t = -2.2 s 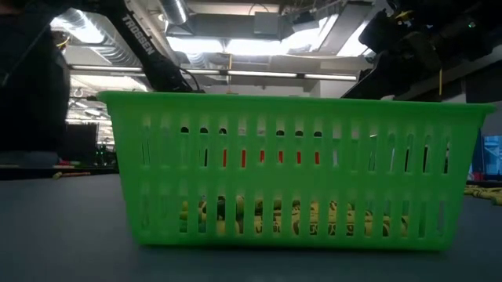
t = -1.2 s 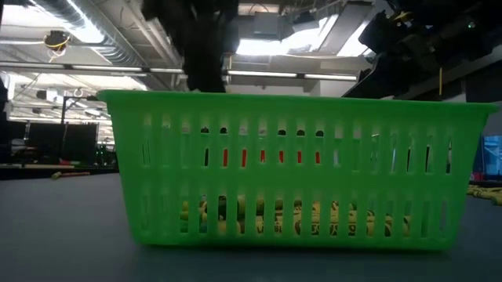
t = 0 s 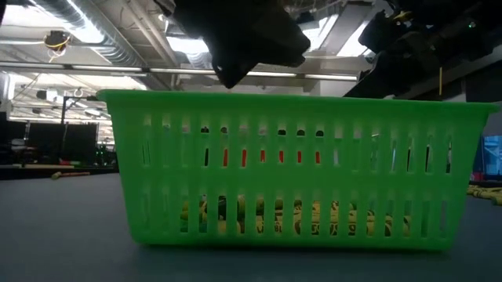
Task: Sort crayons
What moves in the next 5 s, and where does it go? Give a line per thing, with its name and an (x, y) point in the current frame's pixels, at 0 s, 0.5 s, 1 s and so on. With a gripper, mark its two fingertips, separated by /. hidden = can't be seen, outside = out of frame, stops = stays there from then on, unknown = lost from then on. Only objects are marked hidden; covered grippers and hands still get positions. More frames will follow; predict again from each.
robot's left gripper: (298, 58)/(297, 48) (276, 23)/(276, 6) (231, 92)/(236, 91) (210, 112)/(216, 113) (198, 152)/(205, 151) (196, 164)/(203, 162) (192, 179)/(198, 179) (193, 179)/(194, 179) (212, 153)/(212, 153) (236, 103)/(236, 103) (258, 20)/(257, 18)

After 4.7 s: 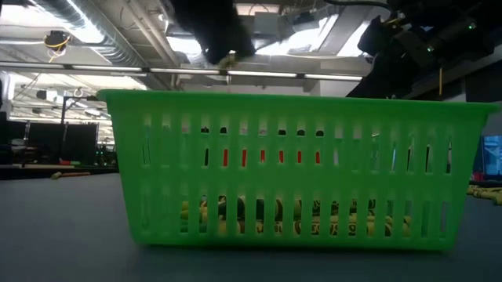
yellow marker: (257, 44) (271, 37) (278, 186) (278, 207) stops
robot's left gripper: (250, 59)/(250, 58) (257, 44)/(256, 42) (258, 79)/(252, 65) (239, 96)/(242, 97) (210, 140)/(213, 141) (212, 159)/(215, 160) (231, 161)/(234, 162) (232, 159)/(237, 159) (222, 168)/(229, 167) (223, 179)/(230, 178) (228, 169)/(233, 168)

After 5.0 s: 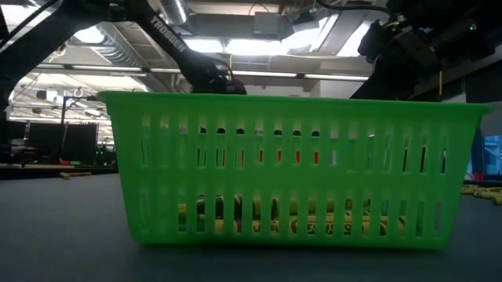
yellow marker: hidden hidden hidden hidden (229, 85) (242, 4) (254, 30) (333, 224) stops
robot's left gripper: (228, 169)/(234, 168) (218, 180)/(223, 180) (220, 180)/(220, 180) (225, 139)/(225, 139) (240, 87)/(240, 86) (253, 8)/(252, 5) (248, 38)/(246, 36) (255, 65)/(248, 45) (232, 66)/(236, 63) (215, 137)/(219, 137) (223, 162)/(226, 161)

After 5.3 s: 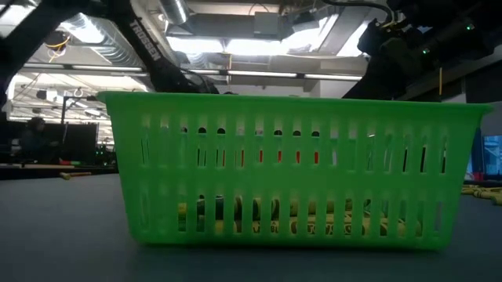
green plastic basket: (292, 168) (301, 168) (311, 168) (312, 168) (313, 168) (313, 168) (313, 168) (317, 168) stops
yellow marker: (293, 210) (298, 210) (304, 210) (306, 210) (307, 210) (307, 210) (307, 210) (311, 210) stops
yellow marker: (275, 207) (282, 207) (289, 207) (291, 207) (292, 207) (292, 207) (292, 207) (296, 207) stops
yellow marker: (333, 224) (336, 223) (339, 222) (341, 222) (342, 222) (342, 222) (342, 222) (346, 222) stops
robot's left gripper: (227, 166)/(231, 165) (243, 170)/(246, 168) (255, 165)/(258, 163) (245, 175)/(248, 174) (226, 151)/(228, 151) (162, 157)/(157, 158) (146, 178)/(136, 179) (142, 181)/(140, 181) (169, 162)/(168, 162) (215, 87)/(214, 86) (270, 16)/(269, 12)
robot's right gripper: (336, 98)/(336, 105) (337, 99)/(337, 106) (336, 99)/(336, 106) (336, 97)/(335, 104) (337, 99)/(336, 105) (338, 99)/(336, 105) (338, 98)/(335, 103) (336, 94)/(333, 100) (337, 95)/(333, 101) (339, 93)/(334, 100) (377, 46)/(356, 67)

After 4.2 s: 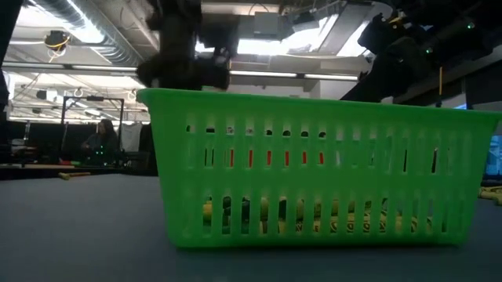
yellow marker: hidden hidden (312, 48) (291, 147) (276, 213) stops
robot's left gripper: (183, 143)/(183, 143) (235, 44)/(234, 42) (291, 42)/(290, 38) (320, 65)/(320, 50) (258, 28)/(247, 14) outside outside (188, 0)/outside outside (188, 1)/outside (190, 13)/(182, 5)
robot's right gripper: (338, 96)/(334, 101) (346, 83)/(337, 93) (405, 29)/(374, 55) (475, 34)/(431, 66) (443, 114)/(435, 114) (441, 151)/(427, 146) (446, 176)/(434, 173) (456, 186)/(442, 182) (449, 189)/(448, 188) (377, 142)/(376, 142) (339, 58)/(339, 59)

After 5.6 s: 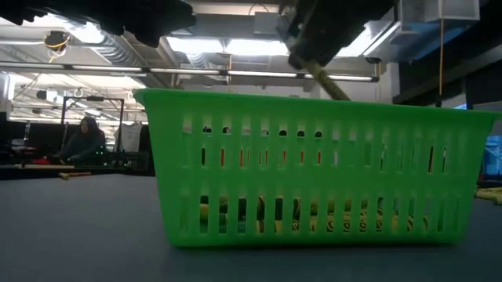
yellow marker: (333, 89) (345, 147) (357, 205) stops
robot's right gripper: (295, 34)/(293, 38) (309, 45)/(297, 71) (388, 57)/(379, 63) (457, 126)/(447, 126) outside outside (489, 184)/(492, 181) (491, 191)/(494, 186) (479, 198)/(482, 196) (479, 205)/(480, 203) (477, 203)/(476, 202)

